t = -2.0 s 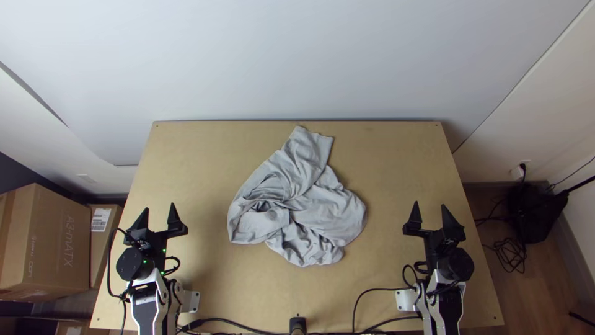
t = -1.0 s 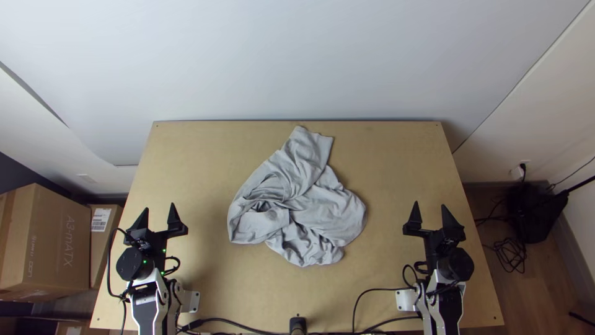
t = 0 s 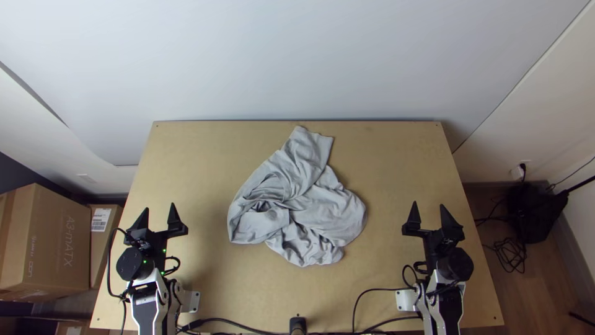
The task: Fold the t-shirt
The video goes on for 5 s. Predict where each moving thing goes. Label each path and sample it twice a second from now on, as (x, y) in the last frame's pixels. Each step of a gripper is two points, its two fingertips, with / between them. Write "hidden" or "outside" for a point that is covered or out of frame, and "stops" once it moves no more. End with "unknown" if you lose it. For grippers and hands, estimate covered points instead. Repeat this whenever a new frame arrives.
robot's left gripper: (150, 207)/(178, 203) (155, 208)/(183, 205) (142, 201)/(173, 198) (132, 200)/(165, 197) (139, 219)/(170, 214) (140, 233)/(172, 227) (143, 239)/(174, 232) (142, 238)/(173, 233) (141, 237)/(173, 233) stops
robot's right gripper: (414, 200)/(442, 204) (413, 200)/(442, 204) (409, 191)/(440, 188) (377, 160)/(409, 151) (326, 148)/(353, 141) (307, 159)/(332, 157) (293, 164)/(317, 162) (289, 167)/(312, 165) (291, 162)/(313, 157) (296, 153)/(320, 148) (298, 160)/(322, 155)

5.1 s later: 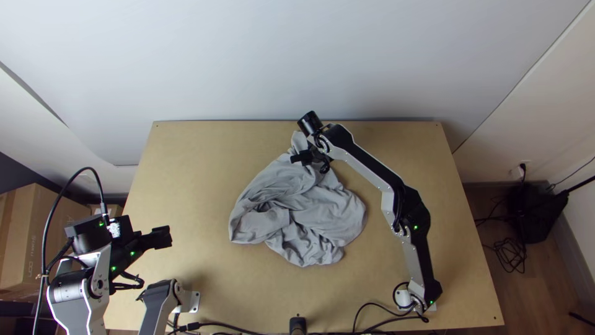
light grey t-shirt: (300, 205) (300, 205) (300, 205) (300, 205) (300, 205) (302, 207) (305, 211) (321, 203) (372, 187) (382, 184) (380, 185)
robot's left gripper: (142, 233)/(173, 228) (141, 233)/(172, 227) (140, 233)/(172, 228) (140, 234)/(172, 228) (140, 233)/(172, 228) (145, 220)/(175, 216) (195, 186)/(221, 195) (253, 202)/(274, 219) (269, 205)/(288, 224) (299, 227)/(313, 253) (335, 227)/(345, 255)
robot's right gripper: (299, 160)/(323, 155) (301, 163)/(325, 158) (300, 167)/(324, 162) (298, 167)/(322, 161) (301, 169)/(324, 165) (303, 152)/(329, 148) (322, 157)/(352, 151) (365, 114)/(398, 115) (457, 80)/(457, 80) (449, 81)/(449, 81) (446, 78)/(450, 80)

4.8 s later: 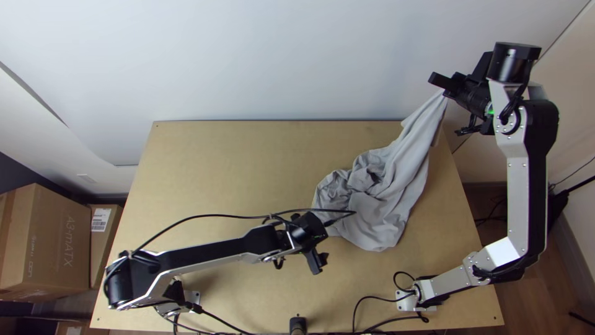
light grey t-shirt: (380, 185) (380, 186) (380, 187) (381, 185) (372, 173) (346, 183) (331, 190) stops
robot's left gripper: (319, 232)/(330, 259) (344, 225)/(355, 252) (358, 226)/(369, 252) (357, 228)/(369, 252) (301, 159)/(323, 178) (239, 184)/(261, 205) (258, 199)/(275, 213) (256, 172)/(274, 179) (243, 222)/(264, 228) (257, 225)/(279, 228) (261, 221)/(283, 224)
robot's right gripper: (450, 79)/(450, 79) (437, 80)/(437, 80) (420, 79)/(450, 88) (448, 87)/(448, 87) (469, 92)/(469, 92) (435, 92)/(464, 102) (408, 122)/(433, 130) (415, 131)/(415, 131) stops

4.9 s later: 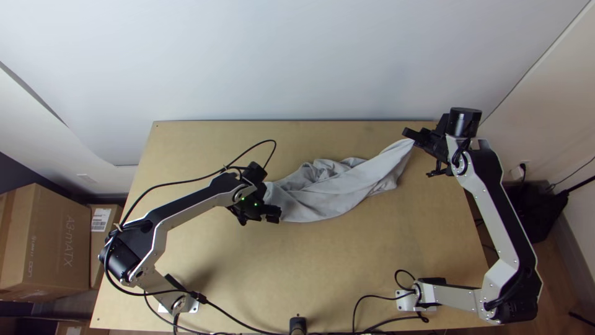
light grey t-shirt: (328, 187) (328, 187) (337, 180) (311, 158) (297, 166) (291, 194) (284, 222) (289, 250) (289, 233) (287, 210) (286, 201)
robot's left gripper: (260, 221)/(282, 225) (265, 216)/(287, 221) (246, 193)/(268, 192) (206, 141)/(229, 135) (143, 70)/(175, 61) (21, 63)/(67, 48) outside/(32, 169) (169, 195)/(197, 195) (196, 172)/(218, 168) (203, 140)/(223, 134) (205, 125)/(224, 118)
robot's right gripper: (418, 132)/(418, 132) (408, 127)/(430, 137) (438, 129)/(438, 129) (428, 124)/(428, 124) (445, 55)/(445, 55) (504, 26)/(504, 26) (593, 107)/(593, 107) (387, 153)/(410, 154) (356, 143)/(378, 150) (364, 119)/(364, 119) (377, 95)/(397, 106)

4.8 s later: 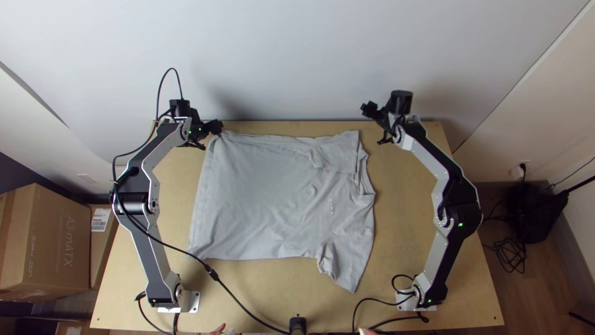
light grey t-shirt: (286, 201) (286, 201) (286, 201) (286, 201) (286, 201) (286, 201) (286, 201) (286, 201) (286, 201) (287, 200) (285, 187)
robot's left gripper: (207, 132)/(225, 126) (192, 118)/(213, 108) (160, 139)/(183, 129) (153, 157)/(177, 147) (154, 164)/(178, 155) (152, 174)/(177, 166) (162, 219)/(188, 224) (172, 251)/(194, 265) (180, 248)/(200, 262) (184, 249)/(203, 264) (181, 229)/(203, 239)
robot's right gripper: (364, 103)/(383, 112) (393, 105)/(414, 119) (396, 191)/(417, 205) (371, 245)/(395, 252) (358, 261)/(383, 262) (349, 263)/(373, 262) (346, 259)/(370, 256) (347, 253)/(370, 251) (349, 251)/(373, 248) (351, 247)/(375, 246) (366, 227)/(390, 231)

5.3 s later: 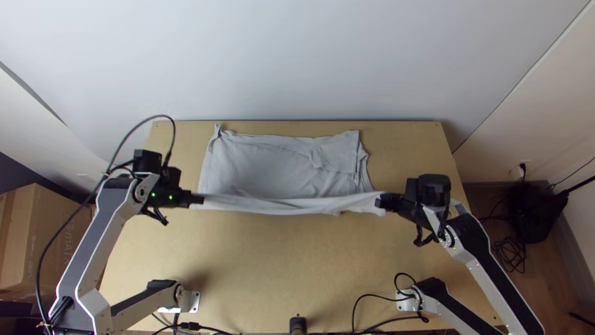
light grey t-shirt: (284, 173) (287, 150) (283, 100) (284, 88) (303, 161) (294, 235) (293, 244) (291, 233) (288, 205) (289, 190) (289, 192)
robot's left gripper: (182, 199)/(207, 202) (156, 137)/(186, 136) (130, 80)/(163, 76) (56, 52)/(96, 41) outside (142, 173)/(173, 172) (178, 181)/(201, 178) (187, 166)/(208, 162) (190, 139)/(209, 134) (195, 126)/(214, 121) (194, 139)/(213, 132)
robot's right gripper: (369, 193)/(393, 195) (384, 124)/(412, 128) (399, 41)/(431, 47) outside/(495, 1) outside (416, 131)/(446, 132) (376, 154)/(400, 160) (366, 147)/(388, 153) (365, 122)/(385, 130) (363, 109)/(382, 118) (363, 113)/(383, 122)

